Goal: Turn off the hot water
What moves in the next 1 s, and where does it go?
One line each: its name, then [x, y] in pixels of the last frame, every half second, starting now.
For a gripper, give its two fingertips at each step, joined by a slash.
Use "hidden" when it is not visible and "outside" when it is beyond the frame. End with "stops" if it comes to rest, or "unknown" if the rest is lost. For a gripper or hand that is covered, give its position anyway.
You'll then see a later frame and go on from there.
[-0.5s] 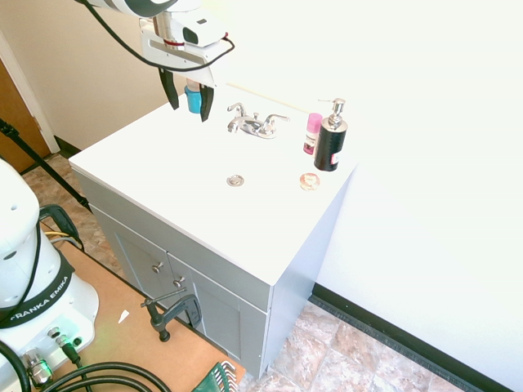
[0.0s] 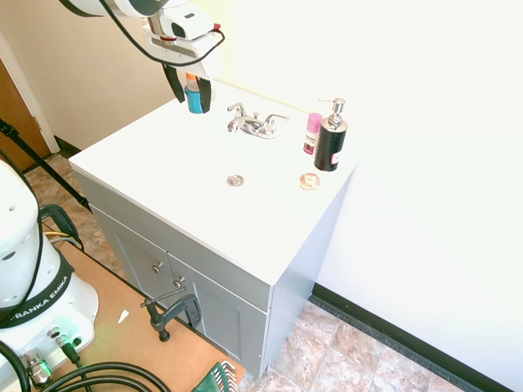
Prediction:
robot gripper: [181, 102]/[205, 113] [218, 103]/[236, 110] [235, 108]/[251, 114]

